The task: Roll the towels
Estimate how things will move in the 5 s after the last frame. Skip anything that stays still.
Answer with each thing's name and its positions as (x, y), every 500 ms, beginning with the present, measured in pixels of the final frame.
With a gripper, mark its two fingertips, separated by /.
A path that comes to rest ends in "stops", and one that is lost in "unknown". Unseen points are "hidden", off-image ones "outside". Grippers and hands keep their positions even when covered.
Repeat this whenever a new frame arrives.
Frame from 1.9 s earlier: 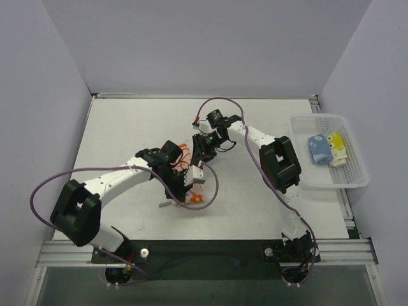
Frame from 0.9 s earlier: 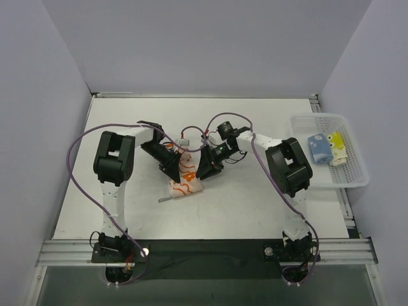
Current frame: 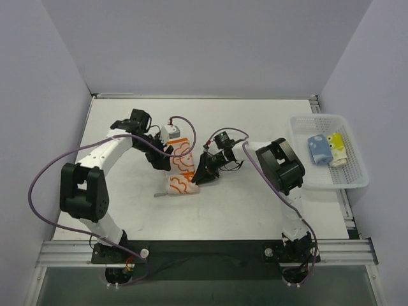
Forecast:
white towel with orange pattern: (181, 166) (180, 165) (182, 164) (180, 166) (180, 167) (180, 167) (180, 168) (187, 172) (193, 167) (195, 169) (197, 170)
robot's left gripper: (166, 159)/(171, 169) (179, 178)/(180, 194) (182, 184)/(182, 188) (182, 187)/(182, 188) (184, 188)/(184, 188) (184, 188)/(184, 188) (183, 188)/(183, 189) (160, 166)/(161, 168) (131, 137)/(141, 151) (175, 169)/(176, 190) (190, 173)/(186, 189)
robot's right gripper: (193, 181)/(195, 183) (192, 178)/(194, 180) (195, 173)/(198, 176) (228, 143)/(235, 145) (211, 193)/(213, 180) (194, 193)/(192, 178) (190, 188)/(189, 185) (196, 194)/(196, 191) (197, 187)/(198, 185) stops

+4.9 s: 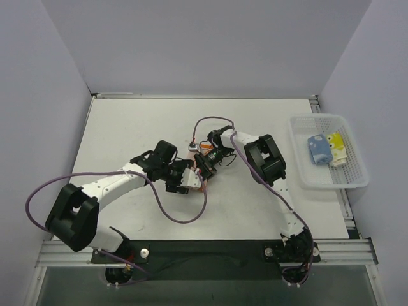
white towel with orange pattern: (197, 170) (197, 170) (195, 174) (192, 166) (192, 165) (192, 165) (194, 171) (197, 174) (198, 178) (198, 180) (197, 182)
robot's left gripper: (188, 171)/(185, 188) (191, 182)/(191, 184) (188, 191)/(188, 193) (188, 180)/(188, 181) (191, 178)/(191, 179) (191, 178)/(191, 179) (182, 172)/(185, 173) (151, 145)/(157, 149) (182, 174)/(183, 189) (196, 188)/(193, 200) (192, 194)/(192, 195)
robot's right gripper: (195, 185)/(196, 186) (197, 184)/(198, 184) (233, 147)/(240, 146) (234, 177)/(239, 171) (202, 193)/(205, 174) (197, 185)/(197, 171) (196, 186)/(196, 182) (200, 191)/(201, 189) (200, 195)/(201, 195) (201, 195)/(202, 194) (209, 179)/(213, 179)

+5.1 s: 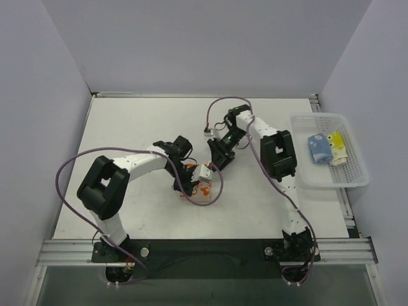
white towel with orange pattern: (196, 182) (197, 168) (197, 168) (198, 168) (202, 173) (203, 177) (200, 180) (198, 182) (199, 183) (198, 177) (197, 179)
robot's left gripper: (191, 194)/(191, 195) (195, 174)/(195, 174) (196, 175)/(196, 175) (195, 174)/(195, 175) (177, 171)/(178, 173) (150, 162)/(155, 170) (183, 182)/(182, 198) (196, 184)/(194, 192) (197, 182)/(197, 187) (195, 176)/(195, 179) (193, 179)/(194, 180)
robot's right gripper: (213, 171)/(218, 171) (228, 168)/(231, 165) (206, 185)/(207, 171) (201, 181)/(200, 174) (203, 181)/(203, 178) (205, 181)/(205, 180) (200, 185)/(201, 185) (200, 185)/(201, 186) (212, 168)/(216, 170) (219, 168)/(225, 168) (208, 181)/(210, 169)

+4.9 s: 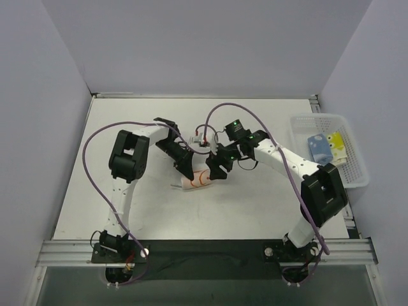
white towel with orange pattern: (197, 179) (197, 180) (195, 179) (194, 178) (194, 179) (196, 181) (196, 183) (196, 184) (203, 182) (238, 156) (304, 138)
robot's left gripper: (193, 179)/(194, 180) (194, 179)/(195, 179) (190, 178)/(193, 176) (177, 177)/(185, 175) (181, 177)/(187, 175) (187, 176)/(187, 176) (187, 179)/(187, 179) (186, 181)/(186, 181) (166, 168)/(171, 163) (155, 143)/(162, 140) (148, 142)/(157, 140)
robot's right gripper: (211, 177)/(213, 166) (201, 185)/(200, 172) (198, 181)/(198, 175) (196, 180)/(197, 176) (196, 181)/(197, 176) (199, 185)/(201, 173) (200, 191)/(200, 175) (200, 188)/(199, 181) (208, 186)/(209, 181) (250, 143)/(255, 142) (308, 140)/(315, 141)

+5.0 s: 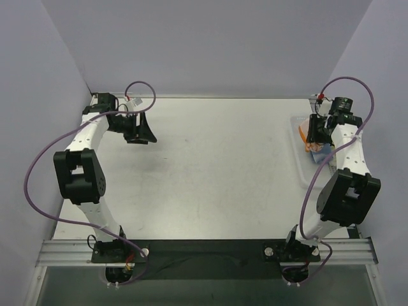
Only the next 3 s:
white towel with orange pattern: (309, 136) (313, 147) (305, 149) (306, 149) (305, 149) (305, 149) hidden
robot's left gripper: (148, 143)/(156, 140) (131, 136)/(140, 133) (130, 137)/(139, 134) (130, 137)/(139, 134) (126, 129)/(139, 127) (122, 109)/(138, 110) (134, 149)/(151, 155)
robot's right gripper: (309, 141)/(316, 142) (310, 151)/(317, 151) (302, 153)/(308, 153) (298, 151)/(310, 152) (298, 145)/(321, 147) (277, 132)/(301, 129) (240, 171)/(259, 165)

